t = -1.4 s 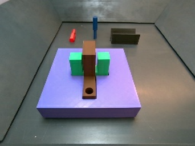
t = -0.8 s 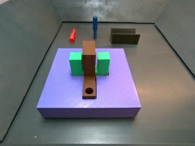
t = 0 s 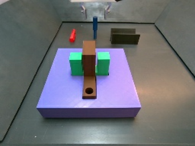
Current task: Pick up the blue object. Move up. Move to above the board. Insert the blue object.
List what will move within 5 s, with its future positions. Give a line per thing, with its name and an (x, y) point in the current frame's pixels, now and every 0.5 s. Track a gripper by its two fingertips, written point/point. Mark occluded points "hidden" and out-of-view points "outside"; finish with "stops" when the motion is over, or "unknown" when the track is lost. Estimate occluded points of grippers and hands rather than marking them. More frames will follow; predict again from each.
blue peg: (95, 27) (95, 27) (95, 27) (95, 28) (94, 28) (94, 22) hidden hidden hidden hidden (90, 2)
gripper: (105, 18)/(86, 19) (105, 23)/(86, 23) (99, 24)/(91, 24) (99, 25)/(91, 25) (99, 25)/(91, 25) (99, 21)/(90, 21) outside outside outside outside outside

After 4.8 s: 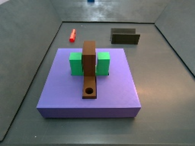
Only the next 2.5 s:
blue peg: (91, 0) (92, 17) (93, 50) (91, 70) (90, 73) (91, 77)
gripper: outside (102, 10)/(79, 9) (104, 46)/(84, 45) (101, 66)/(83, 65) (99, 68)/(81, 67) (100, 77)/(83, 75)

